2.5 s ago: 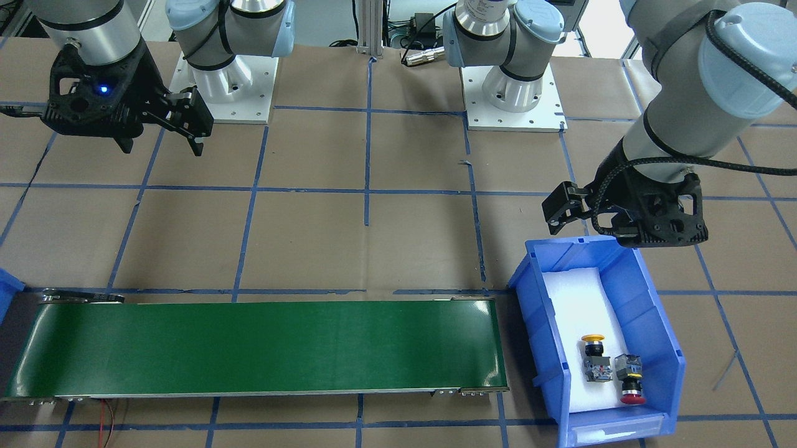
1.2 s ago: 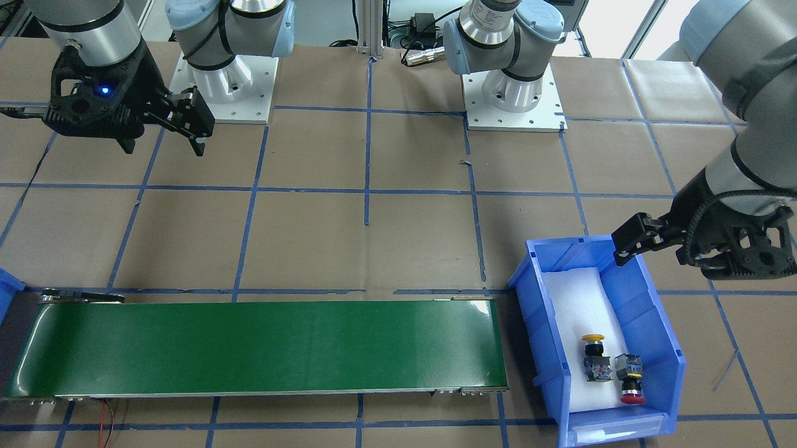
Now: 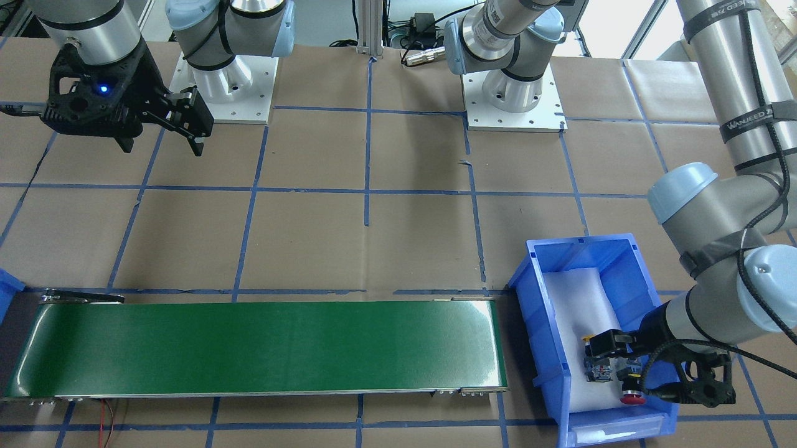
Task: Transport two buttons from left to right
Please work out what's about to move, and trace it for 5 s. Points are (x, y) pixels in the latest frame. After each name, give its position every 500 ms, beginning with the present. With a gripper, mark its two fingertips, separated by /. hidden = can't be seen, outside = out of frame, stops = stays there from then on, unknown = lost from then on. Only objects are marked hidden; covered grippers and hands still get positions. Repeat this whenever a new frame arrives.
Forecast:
robot's left gripper: (645, 356)/(595, 356) (628, 359)/(584, 359) (623, 364)/(580, 364) (618, 371)/(576, 370) (620, 372)/(579, 372) (617, 373)/(575, 372) (609, 373)/(569, 371) (613, 374)/(575, 373) (613, 374)/(577, 373) stops

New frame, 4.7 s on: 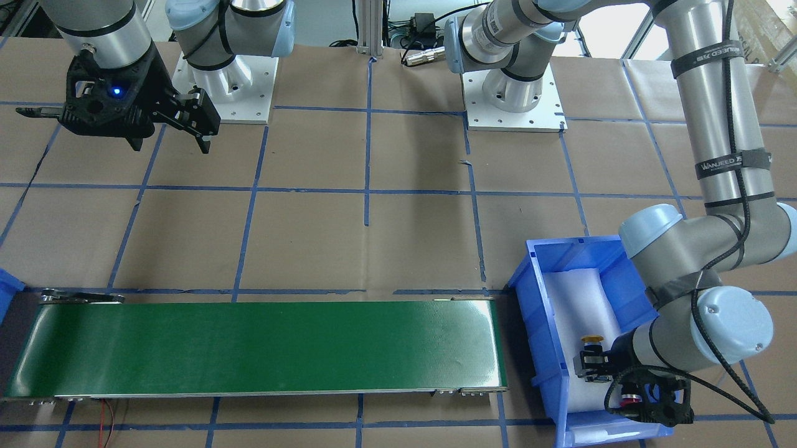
yellow-capped push button: (596, 358) (596, 358) (607, 339) (585, 326) (533, 322) (483, 318) (470, 325) (456, 335) (444, 340) (436, 340) (427, 340)
robot's left gripper: (612, 373)/(579, 372) (610, 374)/(587, 374) (621, 360)/(598, 359) (634, 325)/(609, 325) (564, 312)/(539, 314) (501, 332)/(477, 334) (486, 338)/(458, 340) (505, 339)/(453, 342) (604, 346)/(544, 341) (656, 359)/(597, 334) (677, 380)/(625, 339)

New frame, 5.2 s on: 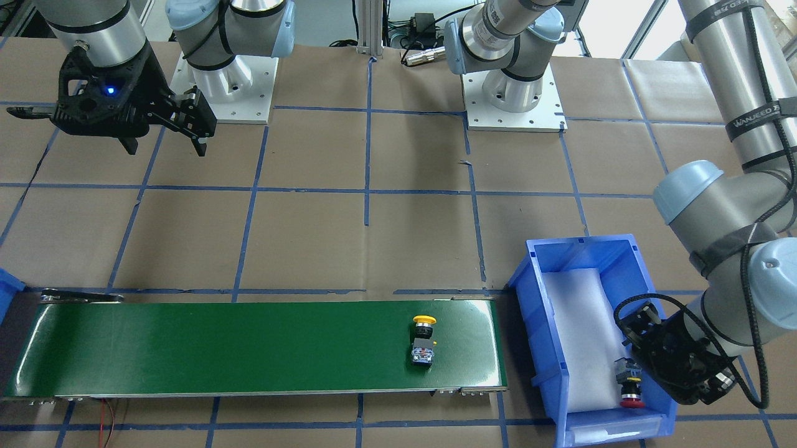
yellow-capped push button: (423, 340) (416, 340) (405, 341) (397, 341) (388, 341) (380, 341) (372, 341) (364, 341) (356, 341) (345, 341) (335, 341)
red-capped push button: (630, 380) (630, 380) (630, 380) (630, 380) (630, 380) (630, 380) (630, 379) (627, 378) (626, 377) (639, 366) (621, 355)
robot's left gripper: (675, 387)/(628, 343) (662, 395)/(621, 349) (655, 398)/(615, 353) (648, 394)/(608, 351) (646, 393)/(606, 351) (644, 393)/(606, 352) (635, 388)/(609, 360) (630, 384)/(612, 365) (641, 384)/(625, 369) (651, 374)/(633, 360) (656, 359)/(636, 346)
robot's right gripper: (201, 153)/(138, 151) (201, 156)/(138, 154) (203, 170)/(140, 169) (203, 171)/(140, 170) (201, 171)/(138, 169) (200, 170)/(136, 169) (201, 174)/(138, 172) (211, 206)/(150, 203) (251, 266)/(190, 265) (288, 315)/(229, 315) (309, 340)/(254, 335)

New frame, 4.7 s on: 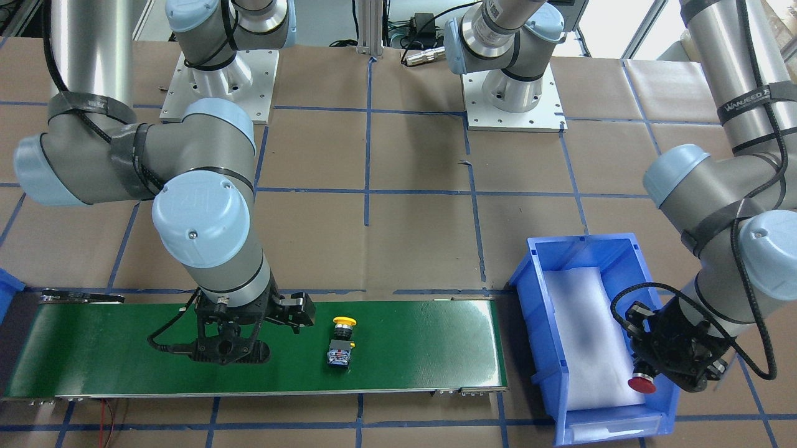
yellow-capped push button: (341, 341) (333, 341) (324, 342) (315, 342) (304, 342) (288, 341) (182, 325) (77, 310) (4, 299) hidden hidden
red-capped push button: (644, 362) (610, 351) (576, 339) (543, 334) (513, 346) (485, 357) (474, 357) (463, 356) (453, 356) (445, 356) (435, 356)
robot's left gripper: (654, 369)/(636, 355) (642, 355)/(621, 343) (593, 336)/(571, 326) (550, 334)/(529, 325) (520, 356)/(501, 348) (492, 359)/(474, 351) (481, 354)/(463, 346) (504, 357)/(453, 337) (539, 343)/(482, 323) (588, 275)/(528, 259) (593, 241)/(532, 227)
robot's right gripper: (295, 325)/(237, 324) (317, 343)/(262, 337) (332, 354)/(278, 348) (334, 364)/(281, 358) (328, 368)/(291, 367) (300, 369)/(279, 369) (212, 356)/(190, 358) (95, 342)/(71, 348) outside outside outside

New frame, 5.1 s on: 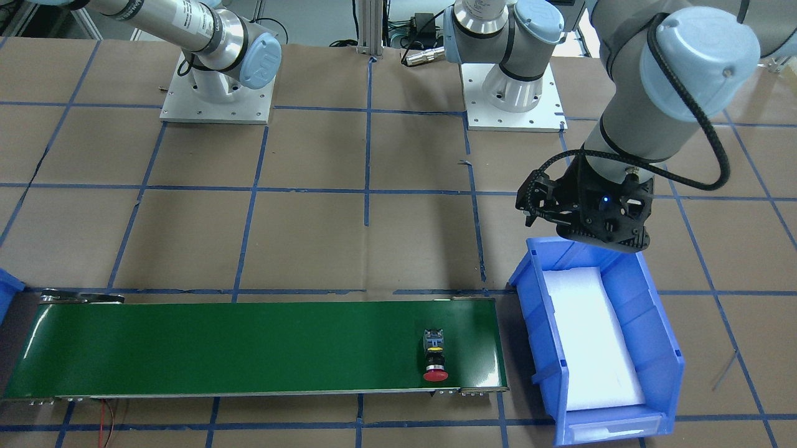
red-capped push button: (433, 356) (425, 356) (417, 356) (409, 356) (401, 356) (393, 356) (384, 356) (376, 356) (369, 357) (360, 357) (352, 357)
robot's left gripper: (590, 236)/(529, 222) (580, 214)/(521, 203) (578, 210)/(520, 201) (577, 208)/(519, 203) (577, 207)/(519, 205) (576, 208)/(518, 206) (572, 208)/(515, 206) stops
robot's right gripper: outside outside outside outside outside outside outside outside outside outside (31, 397)/outside

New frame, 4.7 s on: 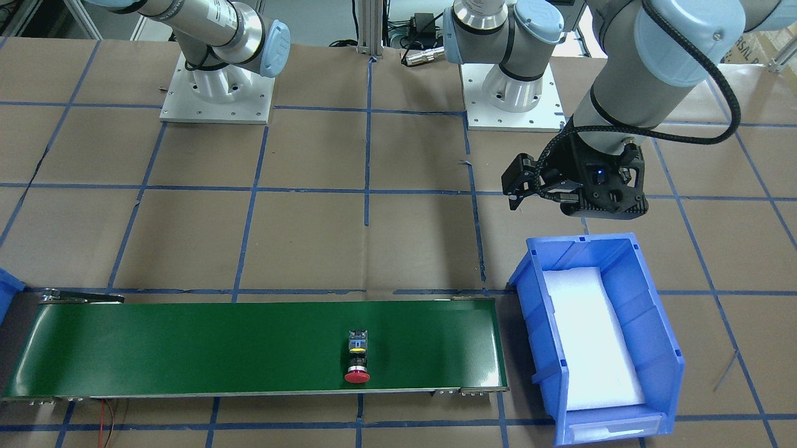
red-capped push button: (357, 357) (349, 357) (341, 357) (334, 357) (326, 357) (318, 357) (311, 358) (304, 358) (297, 358) (289, 358) (195, 349)
robot's right gripper: outside (72, 400)/(15, 418) (158, 386)/(107, 395) (227, 363)/(179, 367) (267, 341)/(222, 343) (298, 332)/(254, 333) (309, 334)/(267, 333) (309, 345)/(267, 344) (309, 349)/(269, 349) (299, 353)/(270, 354) (256, 359)/(236, 360)

